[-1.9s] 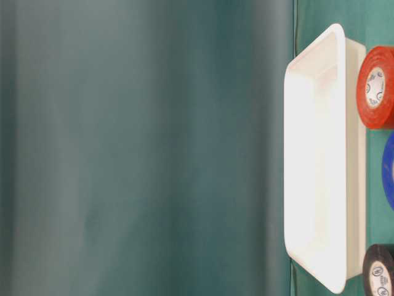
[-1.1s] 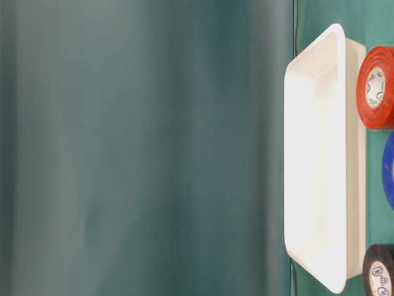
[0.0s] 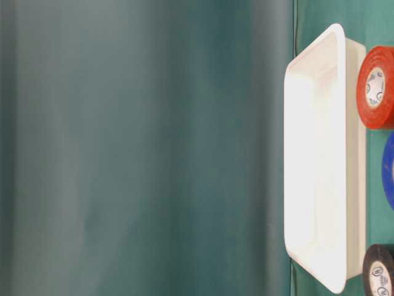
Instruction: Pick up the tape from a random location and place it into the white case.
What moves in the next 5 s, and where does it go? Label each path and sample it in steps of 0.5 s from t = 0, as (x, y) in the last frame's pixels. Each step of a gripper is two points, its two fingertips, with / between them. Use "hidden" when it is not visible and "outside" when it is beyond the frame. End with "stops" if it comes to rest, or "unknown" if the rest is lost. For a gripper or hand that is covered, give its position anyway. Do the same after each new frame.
black robot gripper: outside outside (95, 210)/(113, 199) (115, 194)/(122, 187) (135, 178)/(131, 175) (168, 174)/(159, 172) (202, 186)/(197, 181) (206, 188)/(201, 184) (205, 187)/(200, 183) (230, 181)/(225, 179) (296, 174)/(291, 172)

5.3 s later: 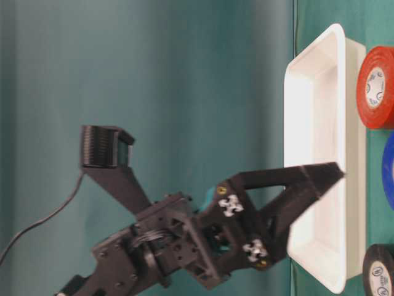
blue tape roll: (393, 171) (393, 171) (393, 171) (393, 172) (393, 172) (393, 173) (391, 173) (357, 174) (298, 176) (239, 178) (220, 181)
black robot gripper: (340, 170)/(336, 168) (385, 175)/(378, 174) (390, 173)/(387, 173) (393, 172)/(393, 173) (393, 178)/(393, 176) (393, 181)/(393, 177) (393, 175)/(393, 173) (361, 173)/(359, 173) (303, 174)/(299, 175) (245, 175)/(238, 176) (226, 178)/(219, 179)

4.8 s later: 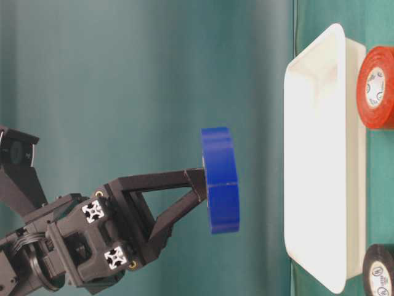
blue tape roll: (220, 181) (220, 181) (220, 181) (215, 179) (209, 179) (199, 185) (199, 188) (201, 190) (204, 192) (257, 185) (294, 185)
black robot gripper: (227, 178)/(219, 179) (226, 178)/(219, 179) (226, 178)/(219, 179) (222, 176)/(215, 178) (216, 177)/(209, 178) (203, 185)/(199, 187) (203, 189)/(198, 190) (205, 191)/(201, 192) (207, 193)/(203, 194) (260, 185)/(255, 188) (298, 186)/(292, 187)

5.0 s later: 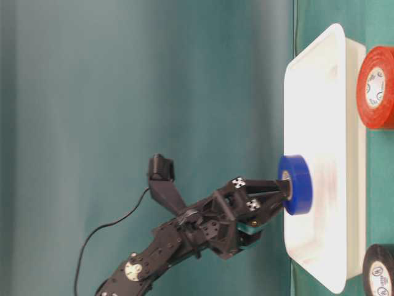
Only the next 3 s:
blue tape roll: (295, 185) (319, 186) (331, 182) stops
black robot gripper: (299, 186)/(294, 187) (322, 187)/(317, 189) (320, 176)/(307, 196) (319, 178)/(306, 198) (276, 176)/(266, 196) (254, 181)/(246, 200) (233, 186)/(228, 204)

